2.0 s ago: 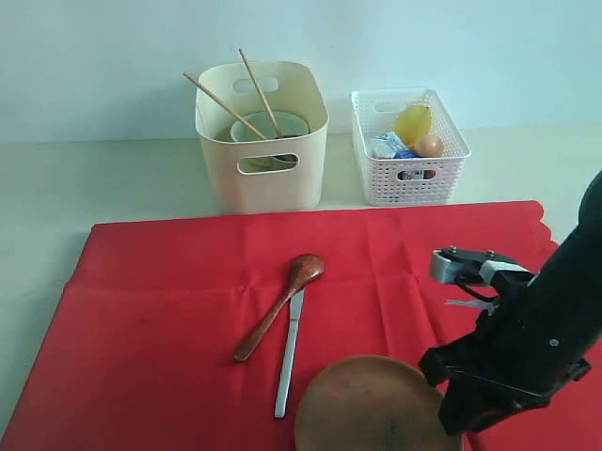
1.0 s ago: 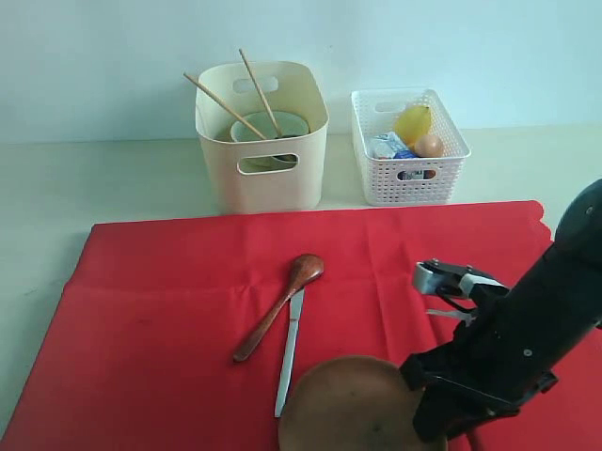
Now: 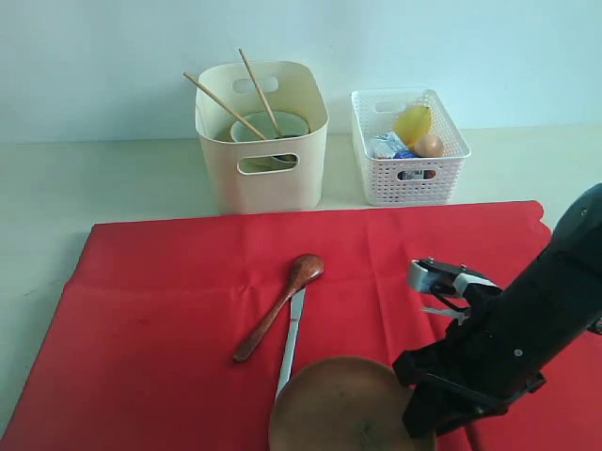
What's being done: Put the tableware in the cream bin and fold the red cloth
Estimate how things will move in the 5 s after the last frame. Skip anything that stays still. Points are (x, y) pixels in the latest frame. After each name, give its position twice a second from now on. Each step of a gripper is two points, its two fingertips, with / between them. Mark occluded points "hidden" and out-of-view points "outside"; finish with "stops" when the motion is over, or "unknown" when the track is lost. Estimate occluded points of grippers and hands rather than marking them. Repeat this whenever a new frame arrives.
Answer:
brown round plate: (353, 423) (340, 426) (356, 370) (357, 280) (331, 128) (308, 33) (294, 37) (286, 69) (267, 112) (263, 123) (263, 123)
robot's right gripper: (407, 429)/(429, 429) (399, 428)/(410, 427) (408, 364)/(415, 363) (414, 243)/(422, 242) (376, 41)/(384, 42) (349, 1)/(356, 2) (334, 12)/(340, 11) (317, 58)/(323, 57) (304, 60)/(328, 56) (302, 50)/(326, 47) (323, 118)/(349, 120)

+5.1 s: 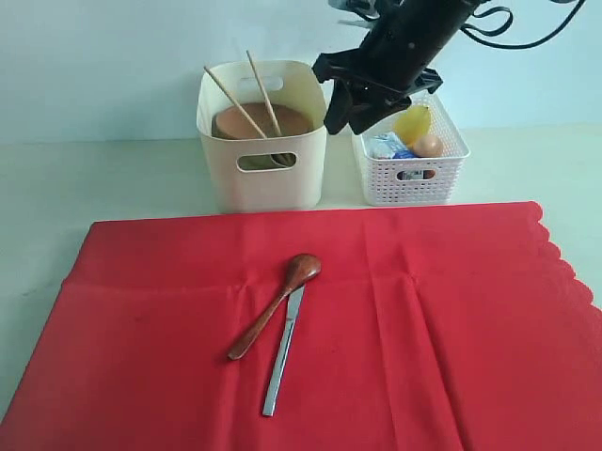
wooden spoon: (277, 303) (277, 303) (277, 303) (277, 303) (277, 303) (277, 303) (277, 303) (277, 305) (266, 292) (241, 223) (230, 140)
steel table knife: (284, 345) (284, 345) (284, 345) (284, 345) (284, 345) (284, 345) (284, 345) (290, 342) (305, 331) stops
robot's right gripper: (327, 128)/(352, 129) (335, 199)/(362, 199) (265, 293)/(295, 282) (205, 279)/(239, 265) (249, 314)/(286, 304) (250, 323)/(287, 317) (240, 322)/(276, 319) (251, 331)/(279, 327) (271, 315)/(284, 312) (229, 254)/(244, 249) (191, 156)/(206, 149)

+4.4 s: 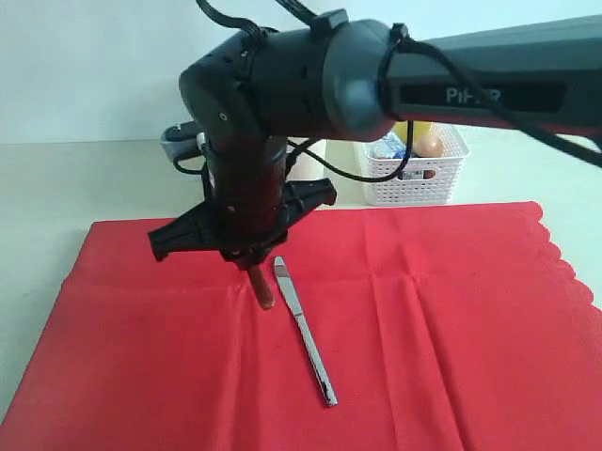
wooden spoon: (244, 240) (233, 156) (222, 73) (258, 21) (283, 42) (269, 79) (271, 115) stops
robot's right gripper: (239, 262)/(253, 257) (195, 175)/(210, 169) (198, 76)/(211, 69) (257, 3)/outside (277, 61)/(287, 57) (273, 108)/(282, 103) (266, 109)/(300, 90) (322, 63)/(363, 43) (361, 103)/(408, 90) (302, 208)/(349, 190) (268, 271)/(315, 247)

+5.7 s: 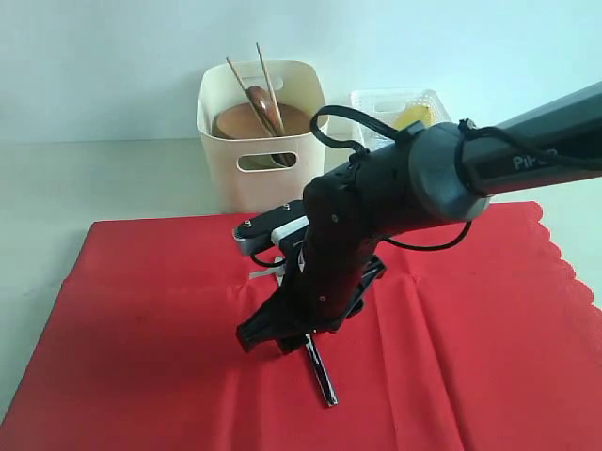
wooden spoon: (271, 118) (271, 118) (271, 118) (271, 118) (271, 118) (271, 118) (271, 118) (264, 124) (257, 130) (251, 135) (251, 135)
steel table knife: (305, 331) (302, 328) (296, 312) (275, 203) (261, 86) (292, 30) (282, 64) (277, 82) (272, 100) (268, 115) (268, 115)
wooden chopstick: (257, 112) (257, 112) (257, 112) (257, 112) (257, 112) (257, 112) (257, 112) (256, 122) (255, 131) (255, 139) (255, 139)
robot's right gripper: (279, 347)/(318, 325) (293, 339)/(305, 332) (293, 332)/(302, 327) (267, 215)/(278, 211) (271, 80)/(283, 77) (285, 24)/(294, 23) (281, 85)/(289, 82) (268, 94)/(287, 85) (293, 85)/(320, 74) (353, 85)/(385, 76) (396, 134)/(430, 123)

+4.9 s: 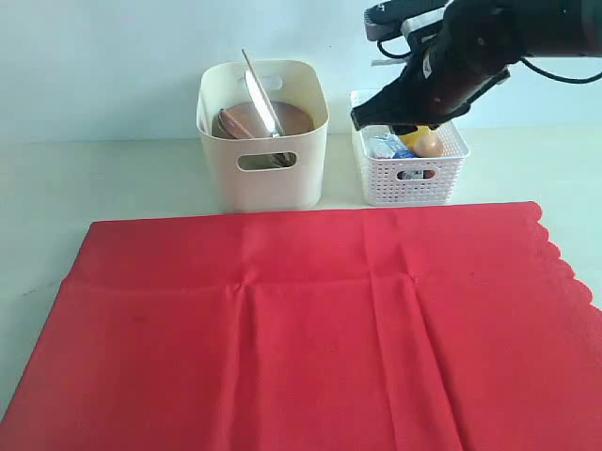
robot's right gripper: (388, 125)/(421, 114) (440, 109)/(481, 96) (572, 73)/outside outside outside outside outside outside outside outside outside

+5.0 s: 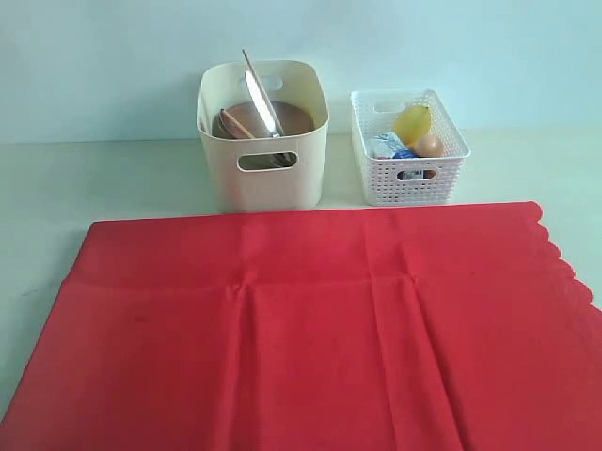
red cloth: (314, 335) (314, 335) (314, 335) (314, 335) (314, 335) (314, 335) (315, 335) (319, 334) (324, 334) (329, 333) (336, 331)
robot's left gripper: outside outside outside (71, 337)/(78, 335) (41, 323)/(94, 310) (71, 328)/(118, 317) (89, 339)/(133, 324) (104, 336)/(145, 319) (130, 338)/(163, 322) (156, 328)/(163, 325) (187, 286)/(190, 283)

